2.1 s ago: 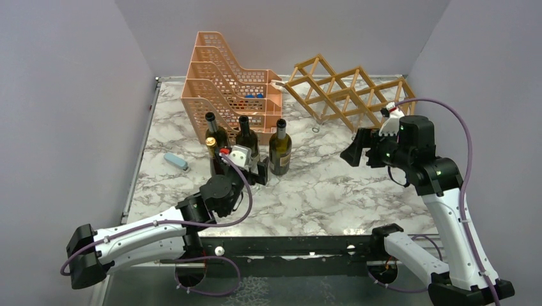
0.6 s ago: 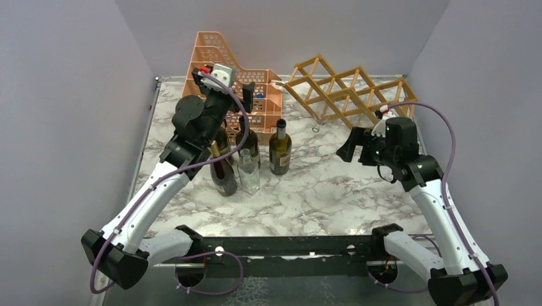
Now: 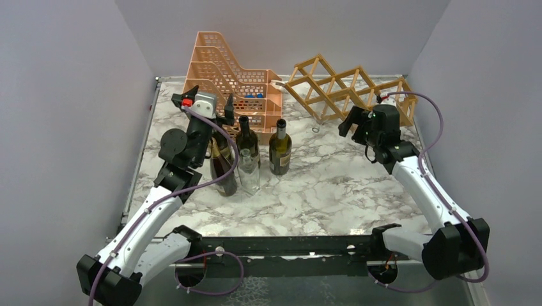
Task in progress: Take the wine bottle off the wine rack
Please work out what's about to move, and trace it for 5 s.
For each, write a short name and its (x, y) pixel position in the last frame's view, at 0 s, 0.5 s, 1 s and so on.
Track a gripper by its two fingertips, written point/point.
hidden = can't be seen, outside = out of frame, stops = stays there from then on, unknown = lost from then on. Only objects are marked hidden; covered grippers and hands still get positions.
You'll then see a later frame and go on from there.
clear glass wine bottle: (359, 107) (359, 107) (360, 106) (361, 105) (361, 105) (361, 105) (361, 105) (361, 105) (362, 110) (363, 118) (364, 126)
robot's left gripper: (198, 84)/(230, 92) (188, 87)/(222, 93) stops
robot's right gripper: (341, 126)/(364, 134) (345, 116)/(362, 123) (353, 112)/(369, 119) (359, 110)/(376, 119) (355, 127)/(372, 135) (353, 126)/(364, 132) (351, 127)/(362, 133) (355, 128)/(360, 131) (355, 132)/(360, 136) (357, 138)/(362, 141) (358, 146)/(364, 149)

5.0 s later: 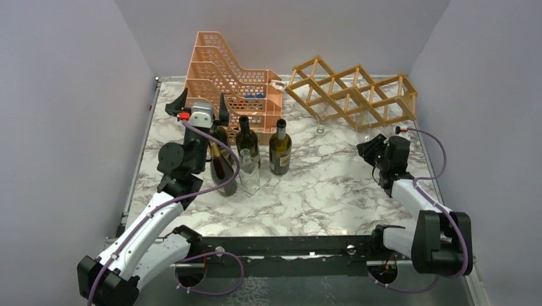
clear glass wine bottle: (364, 126) (366, 134) (365, 142) (359, 150) (347, 158) (339, 161) (333, 164) (328, 167) (326, 168) (322, 168) (310, 169)
robot's left gripper: (188, 87)/(222, 92) (190, 87)/(224, 93) (190, 87)/(224, 93) (191, 87)/(225, 93) (197, 88)/(230, 97) (234, 79)/(260, 99) (317, 143)/(326, 176) (335, 159)/(335, 188) (334, 163)/(330, 188) (329, 164)/(327, 181) (318, 166)/(321, 183)
robot's right gripper: (358, 145)/(364, 149) (367, 148)/(372, 152) (370, 157)/(377, 162) (365, 161)/(372, 165) (355, 166)/(361, 169) (348, 169)/(354, 170) (338, 175)/(344, 176) (335, 178)/(341, 178) (333, 180)/(339, 179) (333, 180)/(339, 179) (332, 167)/(351, 163)

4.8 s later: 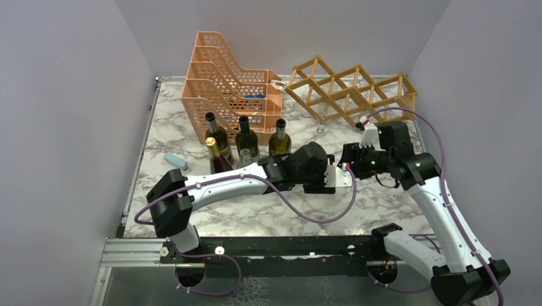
clear glass wine bottle: (318, 169) (298, 170) (295, 167) (291, 168) (288, 170) (285, 171) (283, 172) (282, 174) stops
robot's left gripper: (324, 166)/(324, 184) (301, 163)/(309, 180) (298, 158)/(309, 172) (296, 161)/(307, 175) (292, 164)/(303, 177) (288, 161)/(305, 183) (264, 135)/(286, 160) (240, 138)/(264, 161) (234, 141)/(259, 162) (237, 141)/(262, 162) (239, 138)/(266, 156)
robot's right gripper: (332, 174)/(346, 172) (340, 152)/(364, 149) (325, 159)/(340, 152) (305, 158)/(314, 154) (295, 161)/(302, 159) (294, 160)/(300, 157) (286, 159)/(292, 154) (277, 163)/(283, 157) (275, 160)/(281, 154) (270, 164)/(287, 150) (280, 156)/(303, 137)

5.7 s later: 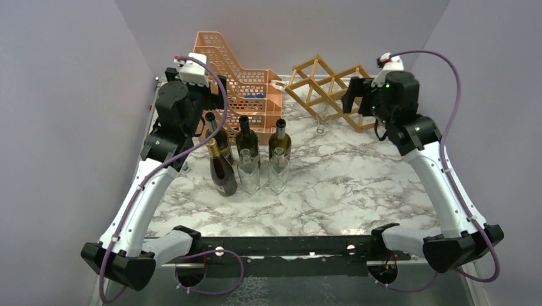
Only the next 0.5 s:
robot's left gripper: (194, 78)/(226, 83) (152, 62)/(190, 63)
robot's right gripper: (342, 98)/(371, 98) (378, 86)/(409, 89)

